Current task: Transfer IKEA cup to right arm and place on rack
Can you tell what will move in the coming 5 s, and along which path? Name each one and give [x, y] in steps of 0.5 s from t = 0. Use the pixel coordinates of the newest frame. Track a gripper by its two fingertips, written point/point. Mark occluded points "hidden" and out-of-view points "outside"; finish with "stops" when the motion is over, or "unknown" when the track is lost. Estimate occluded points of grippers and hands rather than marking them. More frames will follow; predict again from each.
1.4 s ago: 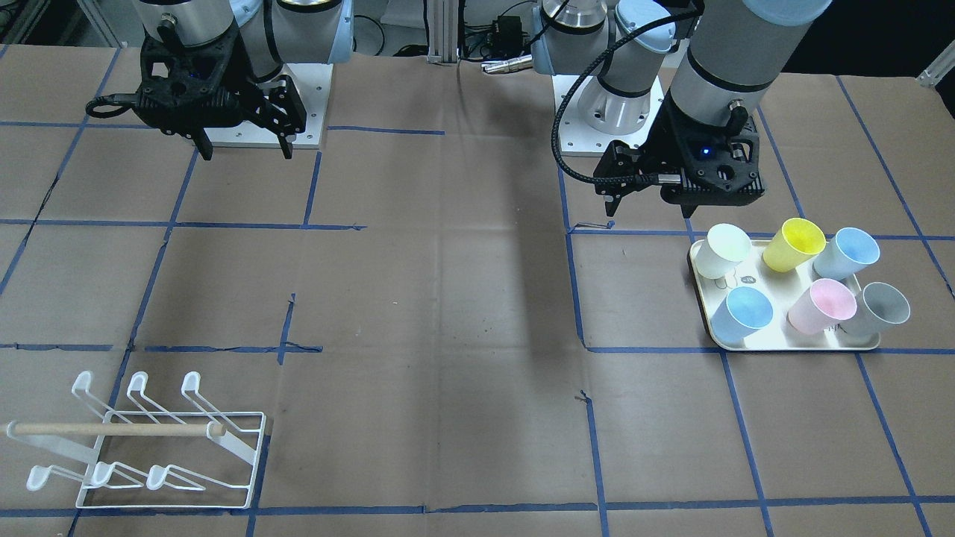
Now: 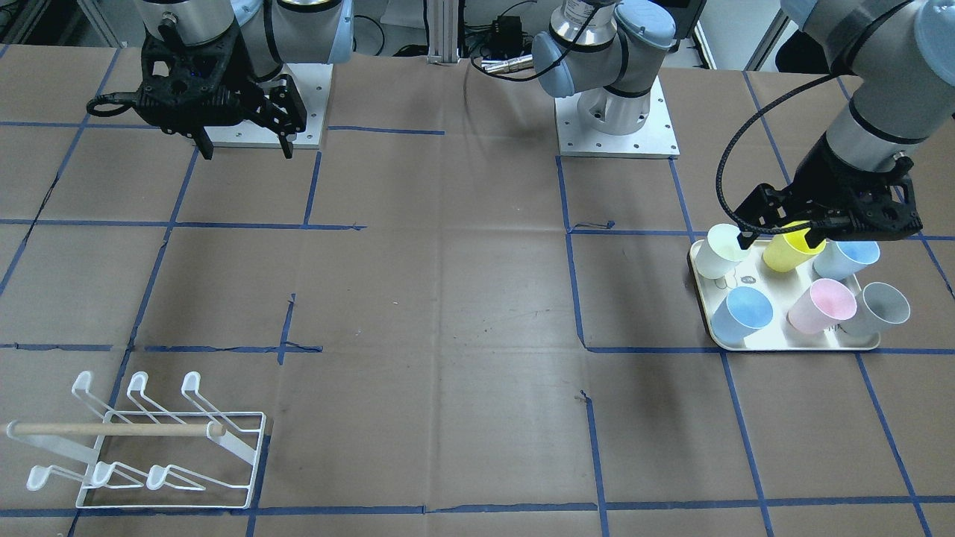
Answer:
light blue cup: [742, 313] [742, 313] [742, 313] [742, 313] [742, 313] [744, 313] [750, 314] [755, 314] [762, 329] [769, 355] [775, 382]
robot's left gripper: [804, 243]/[742, 245] [800, 267]/[741, 266] [776, 289]/[722, 285] [753, 301]/[701, 298] [747, 300]/[697, 298] [752, 302]/[705, 301] [739, 304]/[717, 303] [734, 303]/[733, 303] [773, 290]/[772, 290] [803, 281]/[801, 281] [762, 346]/[761, 346]
robot's right gripper: [287, 155]/[215, 156] [287, 154]/[215, 155] [288, 155]/[217, 156] [291, 157]/[220, 159] [293, 159]/[222, 161] [293, 162]/[222, 164] [292, 163]/[221, 165] [297, 162]/[226, 165] [341, 163]/[273, 179] [387, 172]/[326, 197] [402, 193]/[356, 217]

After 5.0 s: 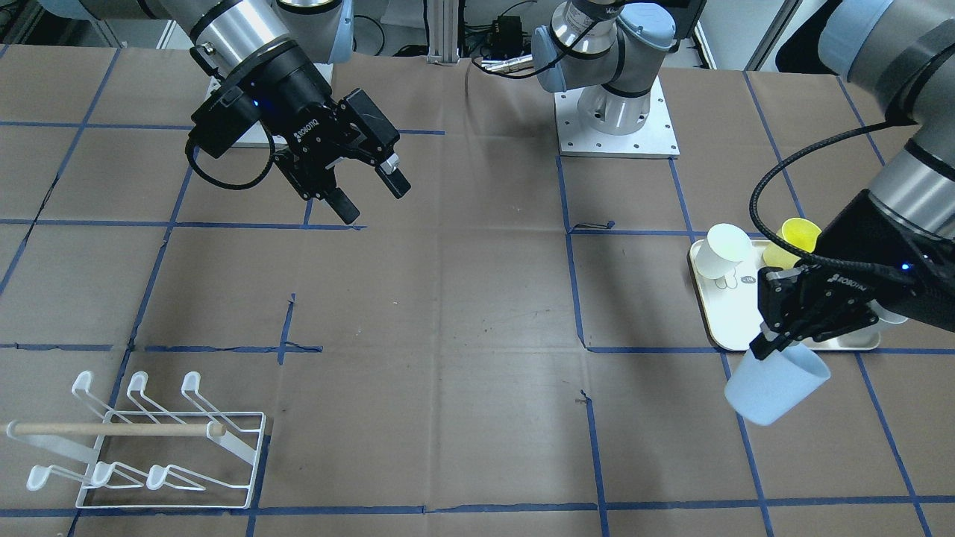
light blue cup: [776, 383] [685, 391] [595, 398] [525, 388] [483, 351] [468, 340] stops
robot's left gripper: [758, 351]/[757, 351] [675, 396]/[673, 395] [588, 394]/[587, 392] [518, 341]/[516, 339] [475, 310]/[474, 309] [464, 308]/[464, 307] stops
robot's right gripper: [402, 195]/[357, 219] [392, 236]/[370, 260] [388, 263]/[386, 282] [393, 287]/[392, 297] [394, 300]/[393, 307] [402, 308]/[399, 312] [421, 323]/[413, 324] [440, 328]/[430, 329] [457, 334]/[444, 336] [461, 343]/[448, 343] [462, 350]/[448, 349]

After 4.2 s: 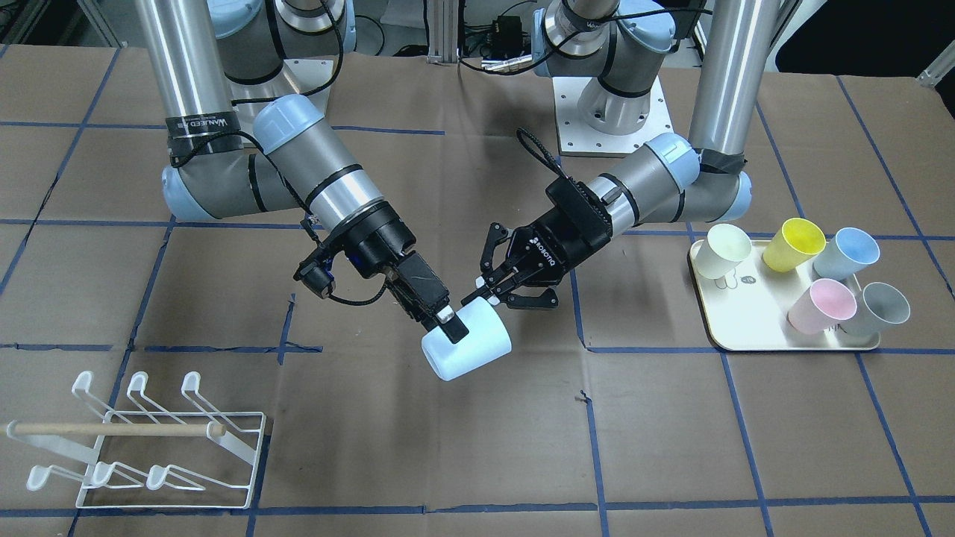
light blue cup: [466, 339] [466, 339] [466, 340] [466, 340] [466, 340] [466, 340] [467, 339] [467, 338] [449, 348] [415, 370] [364, 393]
robot's left gripper: [464, 309]/[463, 308] [464, 310]/[463, 308] [464, 310]/[463, 309] [465, 310]/[464, 309] [464, 310]/[463, 309] [464, 310]/[463, 309] [470, 319]/[462, 308] [495, 335]/[459, 291] [568, 349]/[517, 294] [643, 384]/[587, 335] [674, 440]/[609, 408]
robot's right gripper: [459, 336]/[446, 338] [461, 345]/[448, 345] [463, 353]/[449, 351] [465, 359]/[451, 356] [469, 362]/[455, 358] [469, 364]/[457, 360] [470, 364]/[459, 361] [471, 363]/[459, 360] [469, 367]/[457, 364] [447, 384]/[438, 380] [366, 417]/[352, 422]

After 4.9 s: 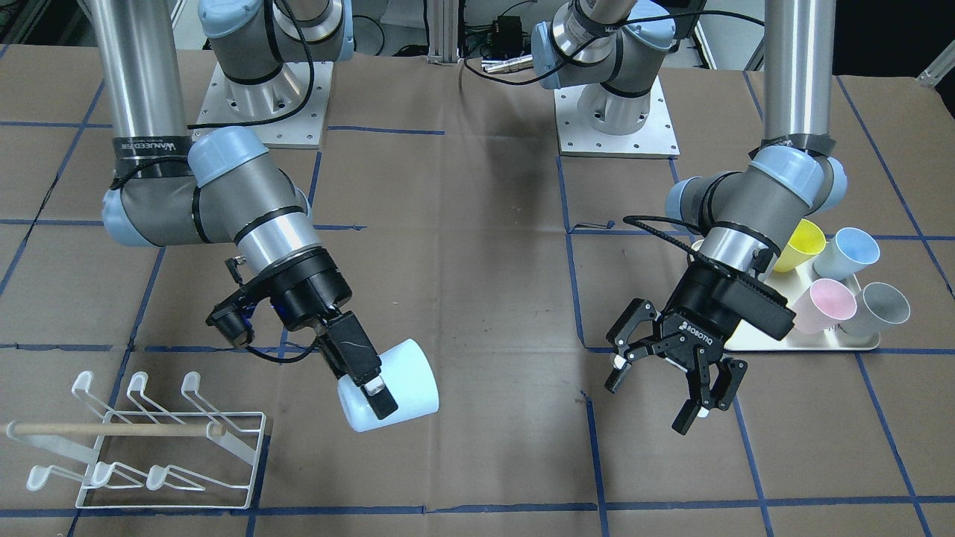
light blue cup: [388, 386] [282, 419] [204, 448] [147, 475] [109, 493] [127, 483] [149, 479] [174, 479] stops
robot's left gripper: [673, 430]/[610, 393] [681, 424]/[609, 410] [690, 307]/[620, 304] [693, 247]/[623, 246] [687, 236]/[617, 235] [726, 230]/[661, 230] [779, 227]/[723, 227] [773, 225]/[721, 225] [750, 235]/[701, 235] [737, 247]/[690, 247] [728, 248]/[682, 249]
robot's right gripper: [388, 411]/[378, 412] [297, 430]/[257, 450] [204, 456]/[135, 481] [148, 498]/[73, 520] [136, 502]/[67, 521] [155, 492]/[91, 510] [167, 486]/[106, 503] [174, 480]/[105, 499] [179, 472]/[95, 495] [166, 463]/[74, 489] [167, 424]/[60, 454]

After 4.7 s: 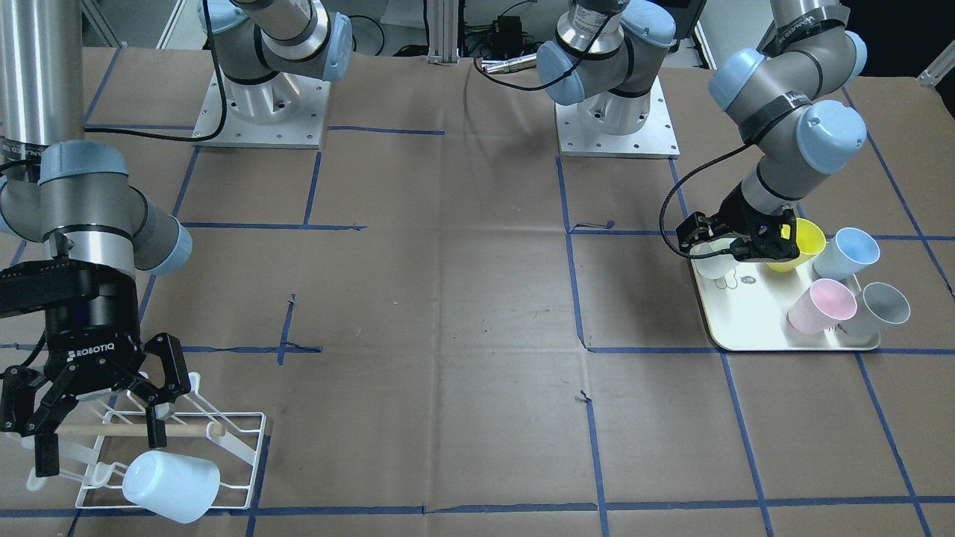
white cup: [722, 251] [722, 252] [722, 254] [726, 256] [761, 263] [796, 271] [813, 297] [762, 360] [689, 385] [624, 393] [563, 393]
robot's left gripper: [730, 250]/[683, 250] [729, 247]/[683, 247] [720, 249]/[692, 249] [708, 250]/[706, 250] [732, 246]/[731, 246] [795, 235]/[794, 235] [797, 276]/[795, 275] [746, 342]/[744, 342] [669, 353]/[667, 351] [598, 359]/[596, 357] [559, 364]/[557, 362]
robot's right gripper: [155, 449]/[56, 476] [215, 394]/[107, 429] [314, 326]/[225, 378] [361, 309]/[316, 358] [381, 321]/[357, 352] [386, 321]/[369, 343] [386, 319]/[377, 332] [380, 313]/[379, 322] stops

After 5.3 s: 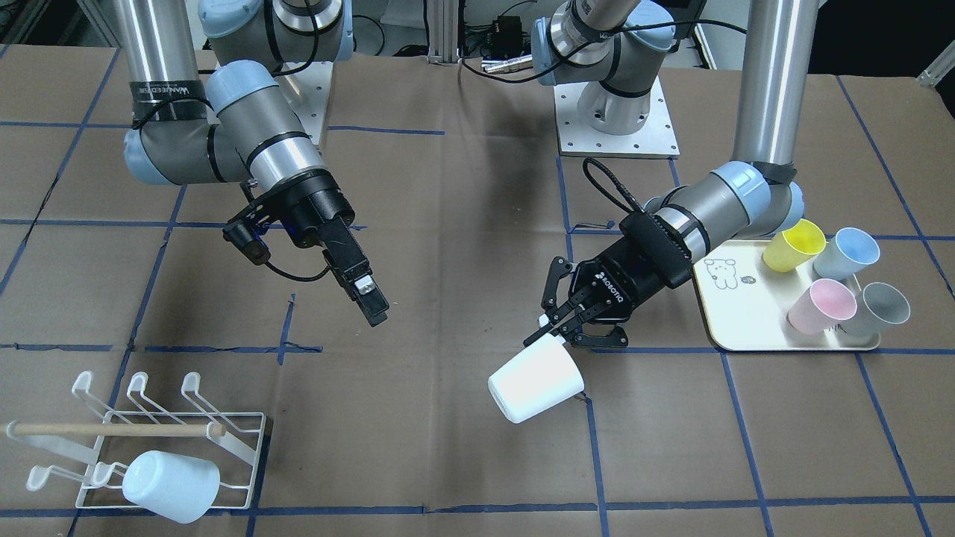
white cup: [536, 379] [514, 372] [492, 366] [484, 364] [483, 364] [483, 364] [482, 364] [479, 363] stops
robot's left gripper: [527, 349]/[525, 347] [483, 336]/[482, 335] [477, 335]/[476, 333] [477, 335]/[476, 333] [476, 335]/[475, 334] [476, 335]/[474, 333] [475, 335]/[474, 333] [475, 335]/[474, 334] [469, 333]/[468, 331] stops
robot's right gripper: [380, 312]/[380, 321] [377, 311]/[377, 320] [397, 316]/[395, 323] [444, 334]/[438, 339] [462, 350]/[453, 354] [464, 362]/[455, 364] [467, 367]/[458, 370] [476, 377]/[466, 378] [479, 383]/[469, 384] [480, 386]/[470, 386] [479, 394]/[472, 393]

